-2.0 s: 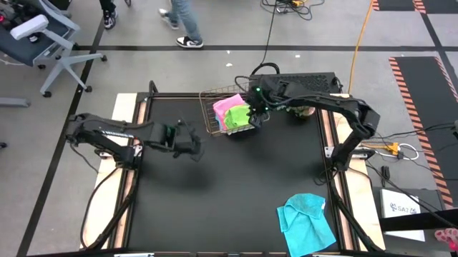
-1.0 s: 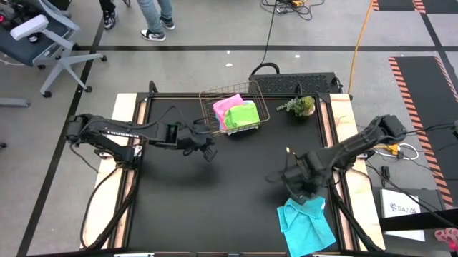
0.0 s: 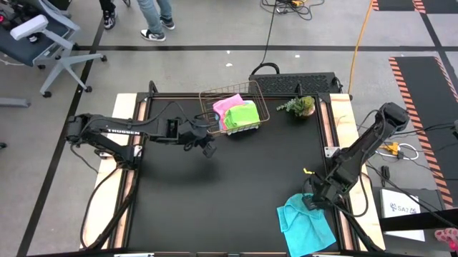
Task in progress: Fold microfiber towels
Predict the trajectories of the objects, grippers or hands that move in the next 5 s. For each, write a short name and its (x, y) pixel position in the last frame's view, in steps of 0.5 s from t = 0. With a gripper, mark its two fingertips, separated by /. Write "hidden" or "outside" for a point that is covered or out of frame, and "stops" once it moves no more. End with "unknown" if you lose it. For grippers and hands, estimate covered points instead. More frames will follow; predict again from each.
turquoise microfiber towel: (306, 224) (306, 224) (306, 224) (306, 225) (306, 225) (297, 221) (285, 209) (271, 191) (260, 178) stops
left gripper: (212, 142)/(214, 134) (212, 143)/(215, 135) (213, 143)/(215, 135) (213, 143)/(215, 135) (213, 143)/(215, 135) (223, 153)/(224, 148) (232, 173)/(233, 168) (238, 171)/(239, 165) (237, 171)/(239, 161) (238, 176)/(241, 166) (240, 169)/(242, 162)
right gripper: (314, 206)/(306, 199) (317, 206)/(309, 200) (315, 205)/(309, 200) (314, 203)/(310, 200) (311, 201)/(309, 199) (301, 193)/(300, 191) (286, 188)/(285, 186) (275, 171)/(274, 169) (267, 161)/(266, 159) stops

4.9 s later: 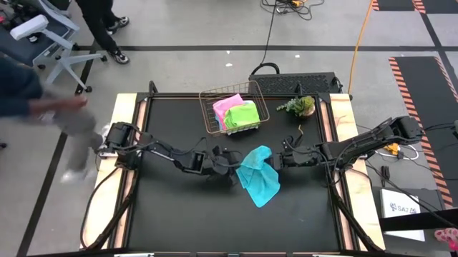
turquoise microfiber towel: (259, 176) (259, 176) (257, 175) (251, 171) (246, 167) stops
left gripper: (240, 170)/(242, 161) (243, 166)/(244, 164) (242, 163)/(243, 161) (236, 156)/(236, 154) (230, 149)/(230, 147) (215, 137)/(215, 135) (221, 152)/(222, 146) (229, 164)/(231, 154) (229, 161)/(231, 150) (228, 158)/(231, 150) (231, 158)/(233, 154)

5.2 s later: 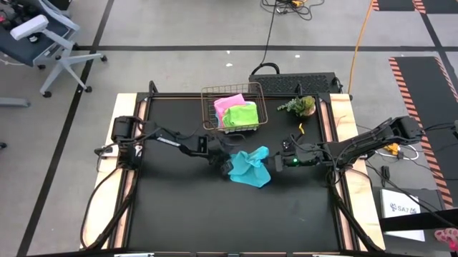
turquoise microfiber towel: (250, 167) (248, 166) (246, 165) (249, 167) (250, 168) (249, 170) (248, 171) (247, 165) (244, 160) (244, 173) (245, 186)
left gripper: (232, 157)/(233, 155) (228, 150)/(228, 148) (227, 143)/(228, 141) (233, 147)/(233, 145) (231, 149)/(231, 147) (230, 149)/(230, 147) (230, 149)/(230, 147) (227, 144)/(227, 142) (221, 140)/(221, 138) (219, 152)/(219, 150) (216, 164)/(217, 162)
right gripper: (263, 160)/(262, 158) (263, 162)/(262, 160) (264, 166)/(263, 163) (272, 168)/(271, 164) (273, 169)/(272, 164) (274, 171)/(272, 166) (272, 173)/(271, 170) (271, 169)/(270, 166) (268, 167)/(267, 165) (268, 177)/(267, 175) (267, 186)/(266, 184)

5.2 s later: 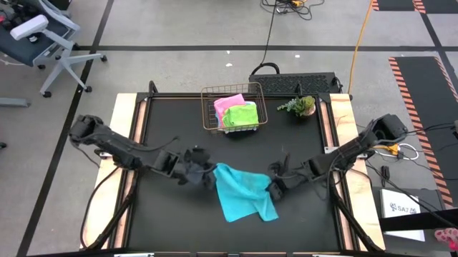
turquoise microfiber towel: (245, 191) (246, 186) (248, 181) (248, 181) (248, 181) (249, 185) (252, 187) (251, 185) (251, 185) (246, 190) (242, 193)
left gripper: (215, 169)/(216, 167) (218, 164)/(219, 160) (220, 158)/(223, 153) (223, 173)/(226, 164) (225, 196)/(229, 187) (226, 198)/(230, 192) (228, 197)/(229, 195) (228, 197)/(229, 195) (227, 197)/(229, 195) (221, 206)/(223, 204) (218, 211)/(219, 209)
right gripper: (267, 190)/(266, 188) (269, 184)/(268, 182) (271, 178)/(270, 176) (271, 178)/(270, 176) (271, 178)/(270, 176) (274, 181)/(273, 179) (278, 181)/(276, 179) (277, 176)/(275, 172) (280, 172)/(277, 167) (278, 175)/(276, 170) (275, 183)/(272, 176)

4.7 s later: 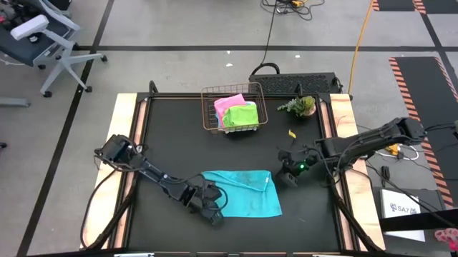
turquoise microfiber towel: (242, 193) (242, 193) (242, 193) (242, 193) (242, 193) (242, 193) (242, 193) (242, 193) (242, 193) (244, 185) (244, 184)
right gripper: (278, 178)/(276, 172) (273, 186)/(269, 179) (268, 194)/(263, 186) (268, 196)/(264, 189) (267, 196)/(264, 190) (266, 195)/(263, 190) (265, 194)/(263, 191) (264, 193)/(263, 191) (262, 178)/(261, 176) (264, 160)/(263, 158) (265, 154)/(264, 151)

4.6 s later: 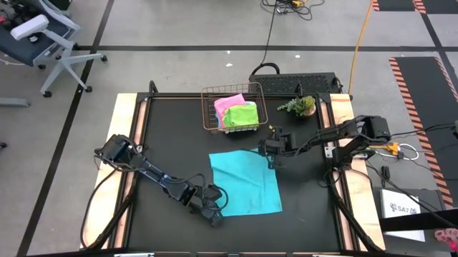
left gripper: (218, 211)/(219, 209) (218, 214)/(219, 212) (216, 215)/(218, 213) (211, 209)/(214, 204) (205, 198)/(210, 190) (209, 179)/(214, 172) (212, 160)/(217, 153) (214, 152)/(219, 146) stops
right gripper: (264, 156)/(263, 154) (265, 154)/(264, 150) (267, 152)/(266, 146) (268, 153)/(266, 145) (268, 154)/(266, 145) (269, 155)/(267, 147) (269, 157)/(267, 149) stops

